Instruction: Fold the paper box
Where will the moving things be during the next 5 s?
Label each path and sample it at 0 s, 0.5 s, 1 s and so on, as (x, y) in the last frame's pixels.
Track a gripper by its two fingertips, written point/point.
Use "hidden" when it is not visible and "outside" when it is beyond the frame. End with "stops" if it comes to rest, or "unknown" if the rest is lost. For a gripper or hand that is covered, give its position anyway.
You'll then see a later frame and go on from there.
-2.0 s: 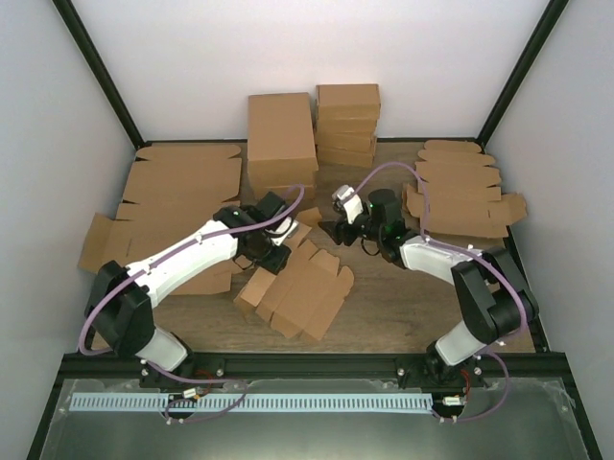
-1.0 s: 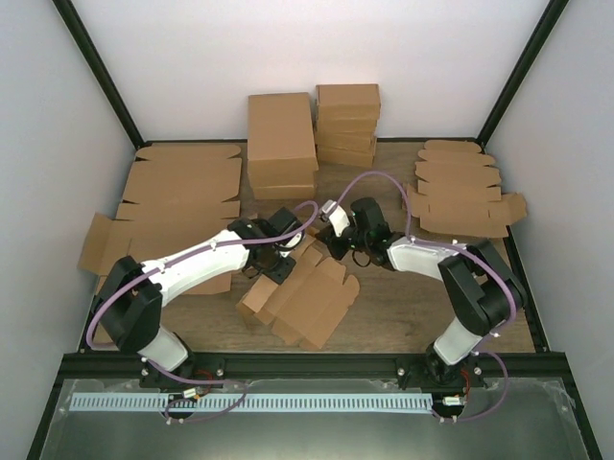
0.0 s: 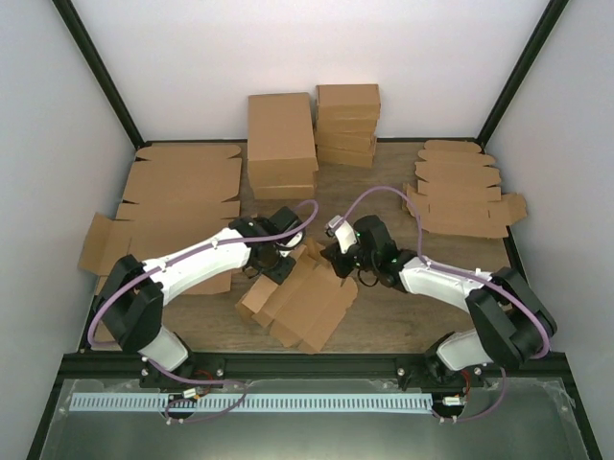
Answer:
brown cardboard box: (300, 294) (300, 294) (301, 294) (302, 294) (303, 294) (304, 294) (305, 294) (305, 294) (308, 295) (312, 298) (315, 299)
robot's left gripper: (272, 265)/(285, 273) (274, 261)/(287, 269) (278, 264)/(290, 273) (280, 263)/(292, 273) (281, 263)/(292, 273) (281, 263)/(292, 273) (281, 264)/(293, 273) (282, 265)/(293, 274) (284, 267)/(296, 276) (286, 268)/(298, 275) (292, 267)/(304, 273)
robot's right gripper: (321, 253)/(322, 253) (311, 265)/(313, 263) (305, 270)/(311, 265) (311, 267)/(321, 260) (315, 264)/(325, 256) (338, 244)/(350, 236) (337, 247)/(348, 241) (318, 256)/(327, 247) (313, 262)/(322, 251) (309, 262)/(316, 252) (312, 251)/(313, 250)

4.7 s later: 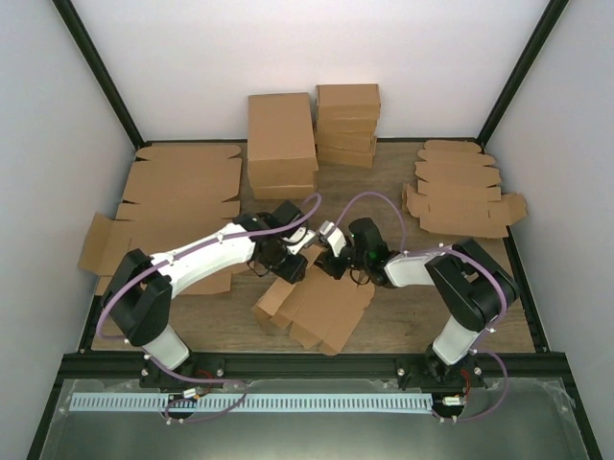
brown cardboard box: (315, 300) (315, 299) (315, 298) (314, 295) (304, 280) (310, 255) (318, 238) (319, 236) (316, 234) (303, 233) (297, 243)
robot's left gripper: (290, 269)/(302, 277) (292, 265)/(304, 271) (290, 264)/(302, 270) (291, 264)/(304, 270) (274, 218)/(305, 232) (247, 227)/(277, 230) (257, 261)/(280, 259) (277, 264)/(294, 261) (284, 248)/(284, 248) (277, 237)/(277, 237) (274, 245)/(274, 245)
robot's right gripper: (309, 259)/(314, 252) (313, 251)/(314, 250) (314, 255)/(321, 248) (316, 250)/(317, 249) (317, 244)/(318, 243) (342, 219)/(343, 219) (356, 222)/(357, 222) (356, 220)/(357, 220) (356, 221)/(356, 222) (344, 222)/(357, 225) (340, 209)/(372, 206)

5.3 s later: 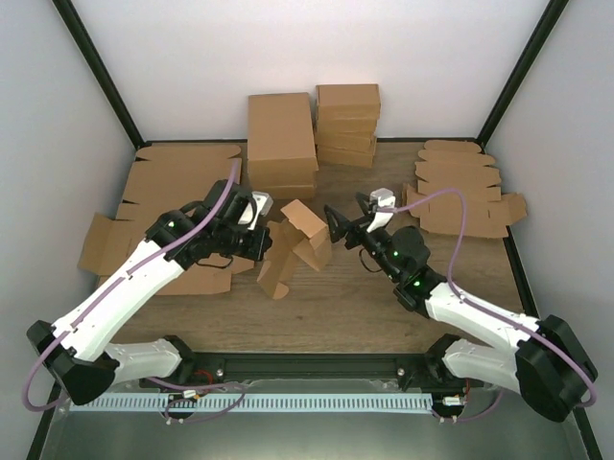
brown cardboard box: (293, 246) (284, 247) (277, 248) (277, 252) (270, 249) (270, 252) (273, 253) (279, 251) (283, 253) (288, 256) (289, 257)
robot's left gripper: (269, 242)/(269, 242) (253, 232)/(253, 232) (241, 232)/(241, 232) (244, 234)/(244, 234) (249, 236)/(249, 236) (249, 241)/(249, 241) (250, 244)/(251, 244) (256, 244)/(257, 244) (262, 246)/(263, 246) stops
robot's right gripper: (325, 207)/(357, 195) (268, 207)/(297, 178) (243, 201)/(270, 172) (251, 202)/(278, 173) (279, 211)/(311, 185) (296, 211)/(329, 188) (308, 245)/(338, 221) (307, 267)/(334, 244) (306, 272)/(331, 249) (308, 272)/(335, 251) (309, 271)/(337, 255)

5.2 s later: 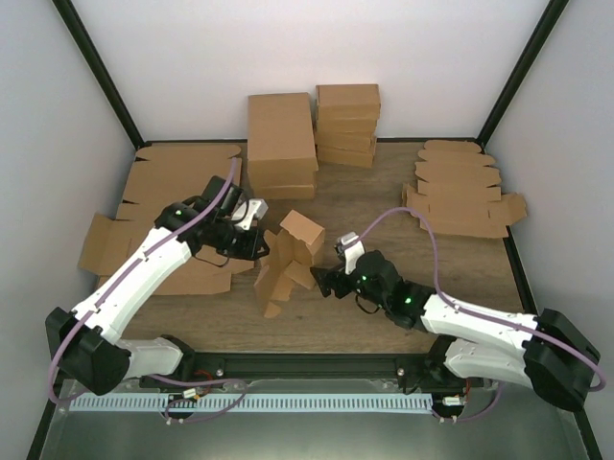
brown cardboard box: (290, 258) (293, 262) (296, 266) (297, 267) (300, 268) (302, 269) (303, 270) stops
robot's left gripper: (266, 251)/(267, 251) (272, 258)/(274, 258) (273, 257)/(274, 257) (273, 257)/(274, 257) (274, 260)/(275, 260) (279, 260)/(280, 261) (279, 258)/(281, 259) (280, 259)/(282, 260) (279, 256)/(290, 260) (265, 231)/(277, 232) (273, 234)/(282, 232)
robot's right gripper: (311, 268)/(339, 253) (322, 253)/(350, 241) (317, 257)/(344, 242) (323, 248)/(349, 239) (331, 243)/(355, 244) (333, 243)/(359, 242) (326, 211)/(356, 201) (314, 226)/(334, 213) (308, 240)/(328, 224) stops

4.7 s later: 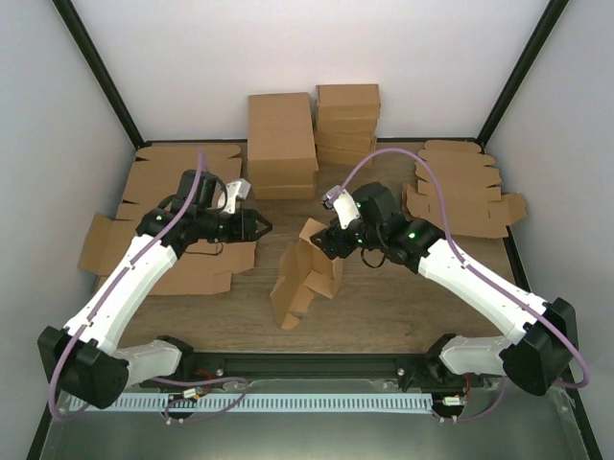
robot's left gripper: (257, 228)/(271, 227) (277, 234)/(285, 232) (290, 239)/(298, 238) (295, 244)/(302, 242) (296, 244)/(304, 243) (296, 244)/(304, 242) (296, 243)/(304, 242) (296, 243)/(304, 242) (295, 243)/(303, 242) (296, 243)/(303, 242) (302, 247)/(309, 246)
robot's right gripper: (311, 239)/(331, 223) (312, 239)/(331, 223) (311, 240)/(331, 224) (312, 245)/(330, 230) (314, 248)/(341, 225) (340, 251)/(370, 237) (346, 257)/(375, 249) (341, 256)/(370, 249) (338, 260)/(367, 254) (336, 243)/(366, 236) (335, 247)/(362, 240)

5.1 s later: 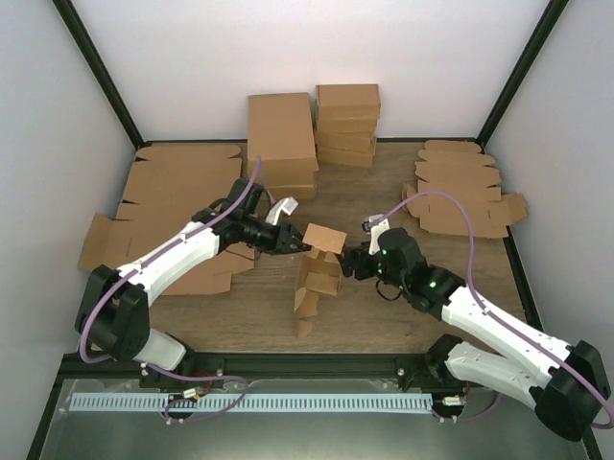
brown cardboard box: (318, 273) (318, 276) (317, 278) (318, 278) (320, 279) (319, 278) (312, 271) (304, 266) (300, 270) (295, 274) (294, 276)
robot's left gripper: (303, 248)/(309, 247) (304, 248)/(310, 247) (304, 245)/(311, 244) (304, 245)/(310, 244) (303, 244)/(309, 243) (294, 244)/(300, 244) (286, 252)/(292, 252) (272, 245)/(280, 245) (263, 240)/(283, 246) (271, 238)/(280, 241) (273, 239)/(280, 240)
robot's right gripper: (336, 250)/(362, 244) (336, 255)/(365, 246) (325, 256)/(351, 237) (317, 248)/(337, 232) (322, 254)/(341, 239) (321, 255)/(340, 239) (332, 246)/(345, 237) (344, 252)/(350, 250) (337, 269)/(341, 268) (333, 275)/(338, 273) (330, 277)/(338, 273)

